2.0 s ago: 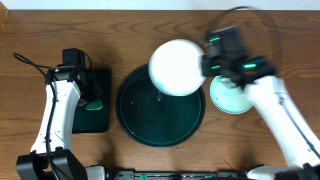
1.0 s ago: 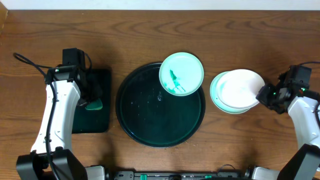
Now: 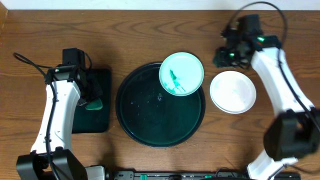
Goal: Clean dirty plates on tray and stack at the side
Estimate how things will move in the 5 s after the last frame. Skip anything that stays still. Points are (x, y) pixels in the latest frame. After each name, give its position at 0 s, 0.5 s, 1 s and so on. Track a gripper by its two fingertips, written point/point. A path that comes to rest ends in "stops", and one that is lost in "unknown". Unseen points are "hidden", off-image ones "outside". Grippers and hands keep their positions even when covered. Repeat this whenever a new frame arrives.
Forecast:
stained mint green plate: (182, 74) (172, 81) (163, 89) (158, 94) (158, 97) (158, 97) (158, 97) stops
green sponge: (94, 100) (94, 100) (94, 100) (99, 97) (113, 90) (139, 96) (149, 99) (147, 99) (147, 98) (146, 94) (150, 99)
robot's left gripper: (91, 98)/(92, 97) (91, 97)/(92, 97) (91, 97)/(92, 97) (92, 96)/(93, 96) (109, 89)/(110, 89) (143, 92)/(144, 92) (160, 101)/(161, 101) (150, 98)/(151, 98) (147, 101)/(149, 102) (140, 95)/(141, 95) (150, 100)/(151, 100)
robot's right gripper: (211, 61)/(219, 61) (198, 68)/(201, 67) (187, 82)/(187, 82) (177, 95)/(181, 95) (179, 94)/(179, 94) stops

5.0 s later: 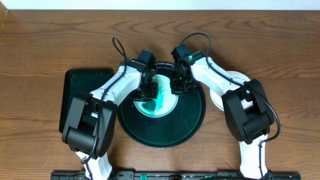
stained mint green plate: (155, 96) (155, 96) (157, 95) (159, 90) (163, 83) (162, 87) (195, 81) (223, 79) (230, 88) (232, 91) (233, 91)
green sponge: (150, 99) (130, 91) (105, 90) (93, 91) (93, 91) (93, 91) (93, 91) (93, 92) (92, 92) (92, 91) (91, 89)
robot's left gripper: (150, 100)/(151, 100) (139, 93)/(140, 93) (98, 87)/(99, 87) (91, 88)/(92, 87) (91, 88)/(92, 87) (91, 88)/(92, 87) (91, 90)/(92, 89) (91, 90)/(92, 89) (91, 89)/(92, 89) (93, 88)/(94, 88) (89, 85)/(91, 85)
robot's right gripper: (177, 94)/(177, 94) (177, 94)/(177, 94) (177, 93)/(177, 93) (178, 79)/(178, 79) (175, 76)/(175, 76) (173, 81)/(173, 81) (220, 71)/(220, 71) (255, 90)/(255, 90) (248, 99)/(254, 101) (233, 74)/(242, 76) (201, 74)/(210, 74)

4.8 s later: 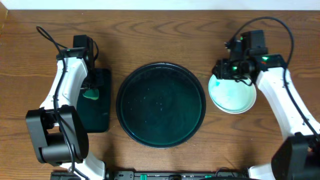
green sponge: (91, 89) (90, 89) (90, 89) (90, 89) (90, 89) (90, 91) (91, 94) (93, 98) (94, 102) stops
robot's left gripper: (90, 86)/(92, 86) (89, 85)/(91, 85) (89, 85)/(91, 85) (89, 85)/(91, 85) (89, 86)/(91, 86) (89, 86)/(91, 86) (88, 98)/(96, 97) (89, 98)/(106, 94) (91, 96)/(109, 92) stops
robot's right gripper: (211, 71)/(221, 71) (198, 80)/(205, 81) (200, 81)/(209, 81) (207, 83)/(216, 83) (208, 82)/(217, 82) (215, 86)/(224, 85) (217, 67)/(227, 66) (214, 59)/(226, 57) (234, 67)/(268, 60) (246, 77)/(284, 68) (242, 84)/(275, 78)

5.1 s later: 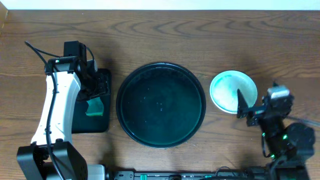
robot's left gripper: (92, 96)/(109, 92) (92, 96)/(109, 92) (92, 96)/(109, 92) (92, 96)/(109, 92) (89, 94)/(106, 91) (89, 68)/(109, 66) (90, 92)/(109, 92) (89, 100)/(108, 99) (89, 103)/(108, 102) stops
robot's right gripper: (238, 90)/(270, 84) (227, 105)/(255, 99) stops

